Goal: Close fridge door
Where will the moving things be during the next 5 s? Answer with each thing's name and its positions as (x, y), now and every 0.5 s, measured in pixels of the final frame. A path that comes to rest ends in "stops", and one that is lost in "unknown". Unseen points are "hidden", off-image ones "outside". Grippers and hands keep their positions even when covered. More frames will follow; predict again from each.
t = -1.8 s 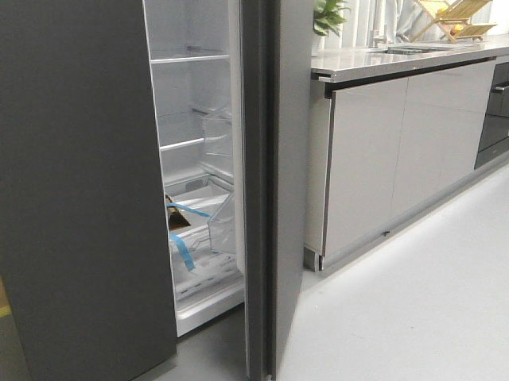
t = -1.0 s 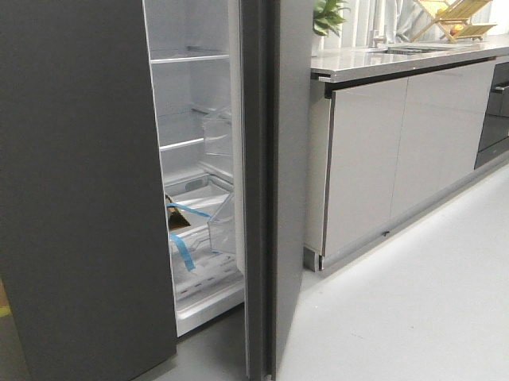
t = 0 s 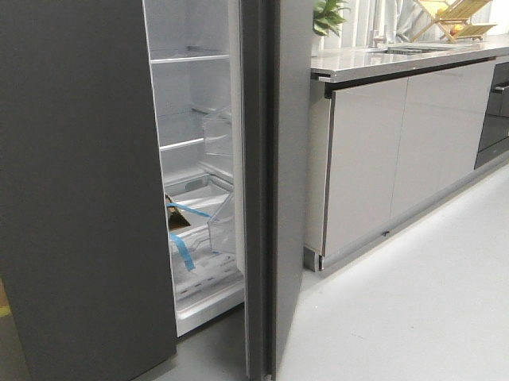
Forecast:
dark gray fridge door: (269, 181) (275, 185) (278, 189) (271, 190) (267, 190) (263, 190) stops

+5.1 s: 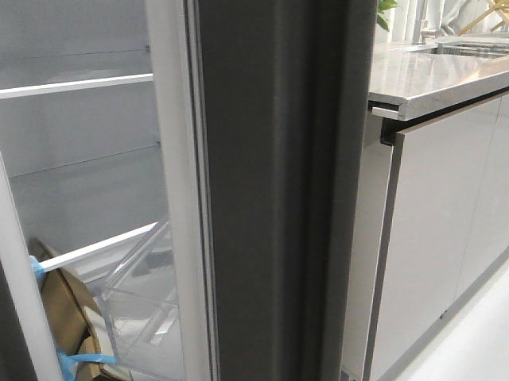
dark gray fridge door: (259, 190) (259, 190) (259, 190) (259, 190) (223, 183) (197, 179) (182, 183) (177, 185) stops

